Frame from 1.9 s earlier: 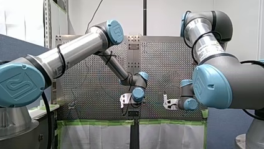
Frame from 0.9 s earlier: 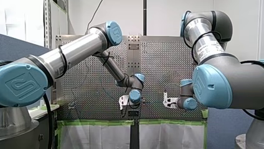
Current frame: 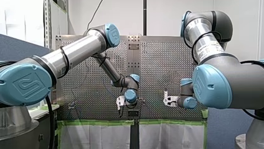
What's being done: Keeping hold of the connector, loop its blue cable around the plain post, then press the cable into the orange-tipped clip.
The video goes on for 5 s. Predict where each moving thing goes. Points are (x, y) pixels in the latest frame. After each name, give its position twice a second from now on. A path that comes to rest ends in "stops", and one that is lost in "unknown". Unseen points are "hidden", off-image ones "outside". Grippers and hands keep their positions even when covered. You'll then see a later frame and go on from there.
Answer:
robot's left gripper: (134, 102) (133, 102) (132, 101) (131, 100) (131, 99) (131, 98) (131, 97) (131, 97) (133, 98) (131, 103) (131, 106)
robot's right gripper: (170, 100) (172, 99) (172, 96) (175, 94) (175, 93) (175, 95) stops

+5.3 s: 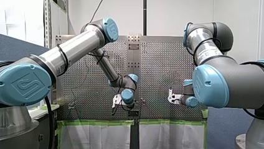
robot's left gripper: (132, 106) (134, 104) (141, 102) (141, 102) (140, 103) (139, 103) (138, 99) (136, 91) (134, 84) (129, 80) (124, 77)

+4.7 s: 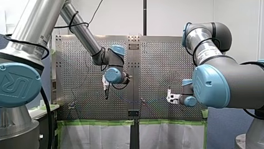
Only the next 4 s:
robot's left gripper: (127, 79) (121, 75) (116, 75) (113, 80) stops
robot's right gripper: (173, 97) (176, 96) (173, 89) stops

